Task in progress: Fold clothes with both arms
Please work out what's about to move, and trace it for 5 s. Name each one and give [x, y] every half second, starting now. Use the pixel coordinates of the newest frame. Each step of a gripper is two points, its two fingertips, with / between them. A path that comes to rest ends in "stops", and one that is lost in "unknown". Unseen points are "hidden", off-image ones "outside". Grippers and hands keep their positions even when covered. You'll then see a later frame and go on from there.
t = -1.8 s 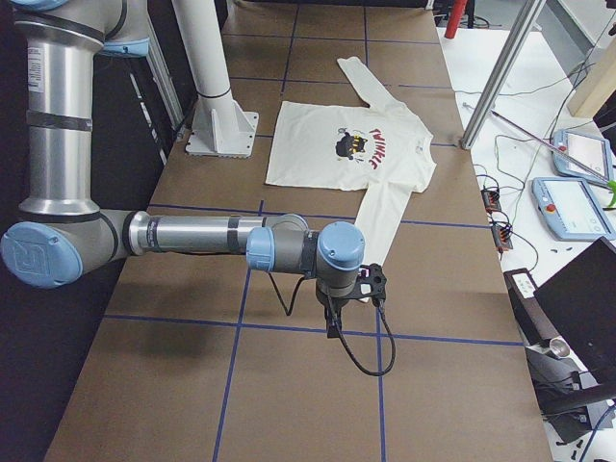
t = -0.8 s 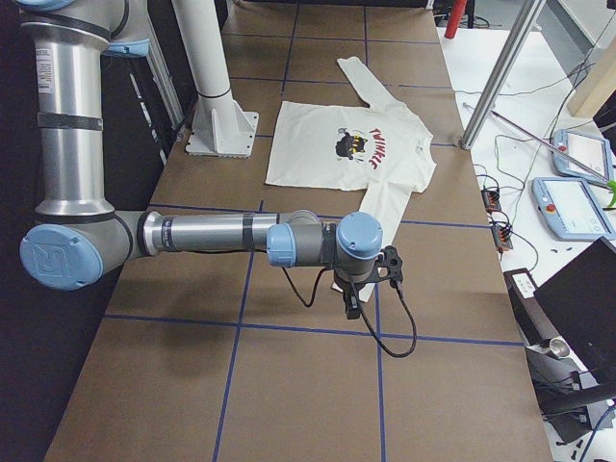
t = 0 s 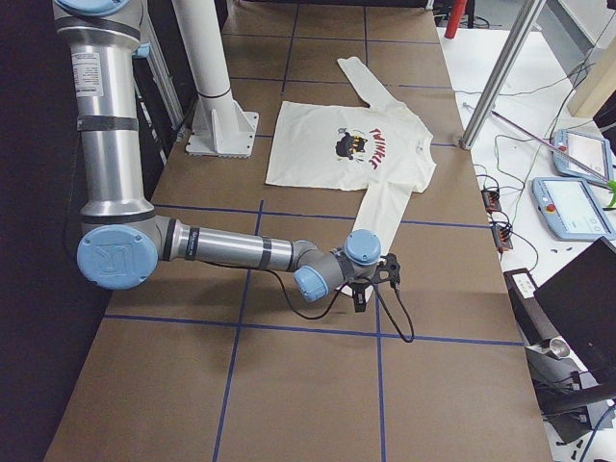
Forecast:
cream long-sleeve shirt: [356, 154] [356, 154] [356, 154] [356, 154] [356, 153] [356, 152] [356, 150] [355, 147] [354, 144] stops
robot's right gripper: [354, 277]/[358, 305] [352, 277]/[354, 304] [350, 277]/[353, 304] [349, 281]/[351, 304] [350, 286]/[351, 294] [357, 278]/[357, 278] [386, 214]/[386, 215] [404, 139]/[404, 140] [390, 87]/[390, 87] [369, 80]/[369, 80] [356, 82]/[356, 83]

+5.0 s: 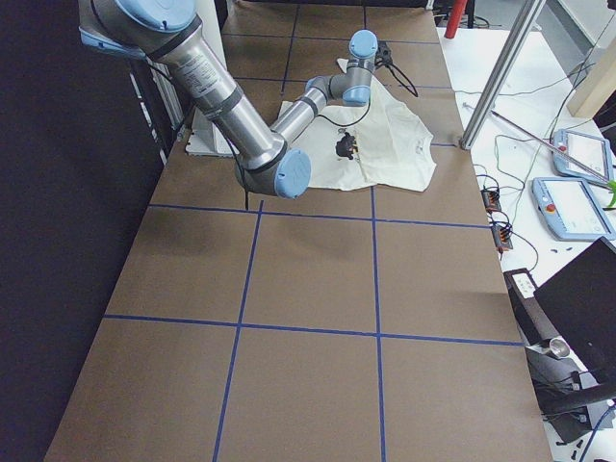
robot's left gripper: outside/[358, 4] outside/[361, 5] outside/[361, 5] outside/[362, 5] [367, 0]/[362, 9] [364, 21]/[363, 28] [357, 39]/[360, 46] [352, 51]/[355, 59] [350, 53]/[353, 61] stops
robot's right gripper: [357, 82]/[357, 82] [351, 80]/[352, 80] [346, 81]/[346, 82] [331, 83]/[334, 91] [334, 84]/[340, 103] [359, 100]/[361, 119] [377, 141]/[381, 159] [381, 175]/[386, 196] [381, 181]/[385, 202] stops

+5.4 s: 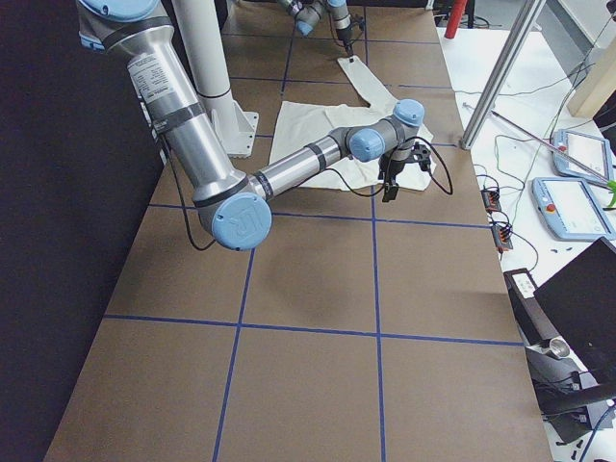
robot's left gripper: [350, 58]/[352, 63] [352, 61]/[352, 62] [360, 62]/[360, 63] [372, 65]/[372, 65] [373, 73]/[373, 73] [354, 102]/[355, 103] [344, 131]/[345, 131] [332, 167]/[336, 171] [329, 160]/[337, 165] [336, 133]/[342, 141] [331, 92]/[332, 102]
robot's right gripper: [380, 180]/[385, 201] [380, 180]/[385, 201] [376, 187]/[380, 208] [366, 208]/[370, 230] [358, 228]/[362, 251] [357, 231]/[360, 254] [357, 231]/[359, 255] [357, 229]/[360, 252] [358, 222]/[361, 245] [345, 188]/[344, 210] [319, 171]/[316, 192]

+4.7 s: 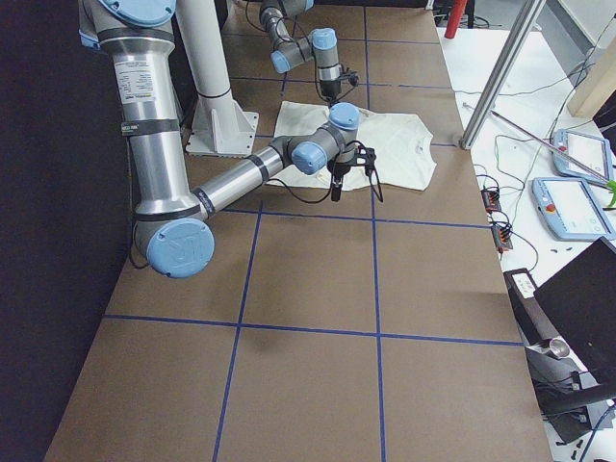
robot's left gripper: [334, 119]/[338, 128] [329, 79]/[329, 89] [325, 68]/[324, 77] [325, 67]/[324, 76] [325, 67]/[324, 76] [325, 67]/[324, 77] [319, 75]/[321, 84] [290, 92]/[294, 101] [282, 95]/[286, 105] [286, 96]/[289, 106] [288, 100]/[291, 109]
robot's right gripper: [337, 178]/[335, 200] [306, 169]/[302, 189] [281, 170]/[277, 189] [273, 173]/[269, 191] [273, 177]/[270, 188] [272, 180]/[272, 181] [274, 175]/[274, 175] [276, 170]/[276, 171] stops

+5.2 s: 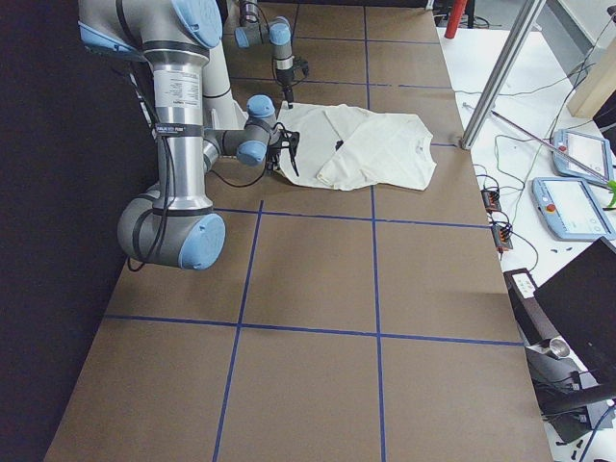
cream long-sleeve shirt: [351, 147] [351, 147] [351, 147] [351, 147] [351, 146] [346, 144] [332, 142] [324, 141] [329, 143] [336, 142] [344, 140]
robot's left gripper: [288, 100]/[291, 109] [288, 101]/[290, 108] [288, 103]/[290, 108] [288, 105]/[288, 105] [287, 102]/[288, 102] [281, 94]/[281, 95] [258, 80]/[258, 80] [255, 75]/[255, 75] [273, 73]/[273, 73] [295, 67]/[295, 67] [326, 65]/[326, 65]
robot's right gripper: [277, 168]/[277, 169] [278, 168]/[277, 168] [278, 168]/[277, 168] [277, 168]/[277, 169] [277, 168]/[277, 168] [270, 160]/[269, 160] [249, 144]/[249, 144] [253, 144]/[253, 145] [285, 149]/[285, 150] [312, 154]/[312, 155] [356, 147]/[356, 148]

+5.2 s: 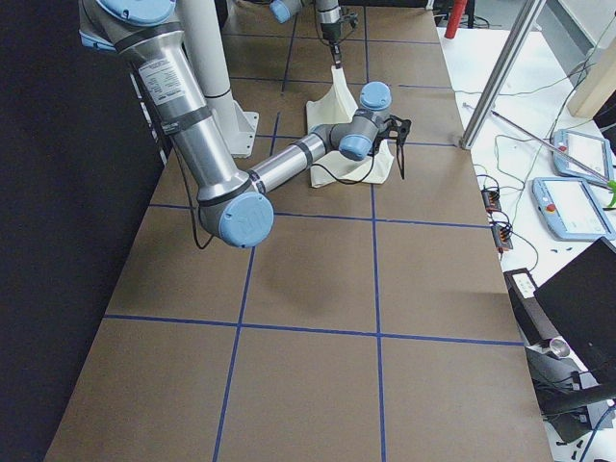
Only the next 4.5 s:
robot's left gripper: [339, 69]/[339, 69] [354, 83]/[354, 83] [365, 90]/[365, 90] [368, 94]/[368, 94] [369, 95]/[369, 96] [370, 96]/[370, 96] [369, 94]/[371, 97] [367, 85]/[373, 94] [365, 81]/[371, 90] [365, 81]/[371, 89]
robot's right gripper: [376, 150]/[376, 151] [391, 165]/[390, 166] [387, 168]/[386, 169] [388, 168]/[388, 169] [392, 168]/[392, 169] [391, 167]/[391, 168] [391, 166]/[391, 167] [383, 152]/[378, 169] [351, 164]/[344, 185] [334, 172]/[327, 192]

